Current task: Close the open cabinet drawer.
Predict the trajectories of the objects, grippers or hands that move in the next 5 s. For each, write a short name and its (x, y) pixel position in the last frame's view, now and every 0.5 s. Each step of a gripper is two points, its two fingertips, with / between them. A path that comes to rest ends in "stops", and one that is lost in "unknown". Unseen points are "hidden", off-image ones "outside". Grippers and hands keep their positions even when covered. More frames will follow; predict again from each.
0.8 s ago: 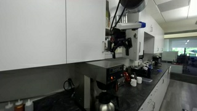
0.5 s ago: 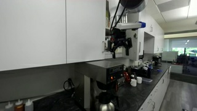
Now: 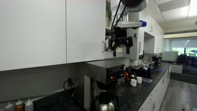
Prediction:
gripper: (127, 54)/(115, 56) (132, 46)/(120, 47) (138, 39)/(127, 40) (141, 36)/(130, 38) (141, 34)/(131, 36) (142, 30)/(132, 32) (144, 26)/(134, 30) (144, 25)/(135, 28) (141, 25)/(132, 28) (139, 26)/(129, 28) (136, 28)/(127, 30)

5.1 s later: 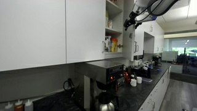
white cabinet door with metal handle: (129, 30) (126, 30) (123, 30) (121, 29) (119, 29) (117, 29) (116, 29) stops
gripper: (135, 28)/(126, 30) (130, 30)/(122, 31) (124, 31)/(116, 33) (120, 32)/(112, 33) (117, 33)/(109, 34) (114, 36)/(107, 37) (114, 44)/(107, 44) (126, 44)/(118, 44) (136, 43)/(129, 43) (144, 41)/(138, 41) (145, 41)/(138, 40)

